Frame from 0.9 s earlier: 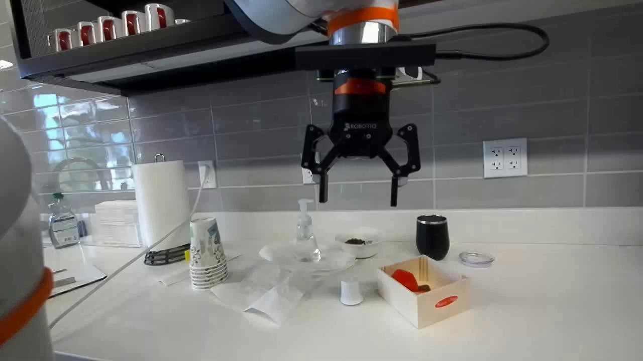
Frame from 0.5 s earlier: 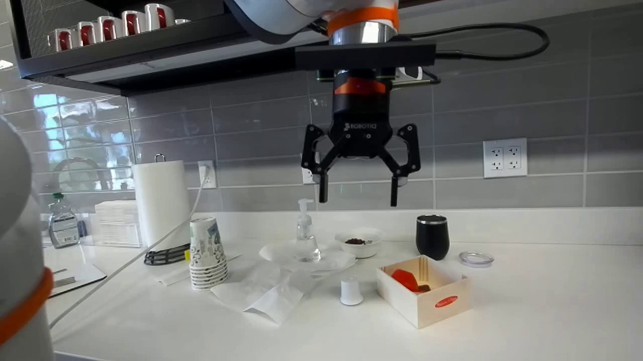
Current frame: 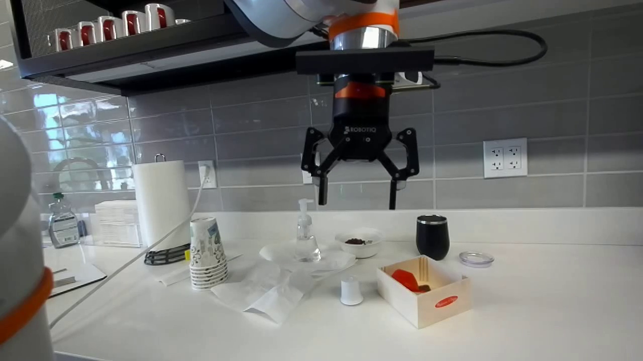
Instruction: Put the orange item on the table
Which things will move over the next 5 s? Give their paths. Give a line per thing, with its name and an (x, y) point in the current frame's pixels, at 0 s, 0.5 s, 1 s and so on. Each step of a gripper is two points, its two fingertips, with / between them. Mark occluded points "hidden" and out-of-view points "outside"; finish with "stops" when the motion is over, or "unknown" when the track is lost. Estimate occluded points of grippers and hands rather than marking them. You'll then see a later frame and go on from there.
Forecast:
orange-red toy fruit: (405, 283) (405, 283) (405, 283) (405, 283) (405, 283) (407, 283) (408, 278) (408, 266) (404, 242) (393, 231) (392, 240)
gripper: (392, 205)/(328, 202) (408, 220)/(352, 217) (423, 230)/(375, 224) (429, 252)/(387, 243) (436, 272)/(394, 262) (424, 281)/(400, 275) (416, 280)/(407, 277) (418, 261)/(409, 259) (412, 236)/(405, 234) (398, 223)/(391, 221) (394, 237)/(388, 235)

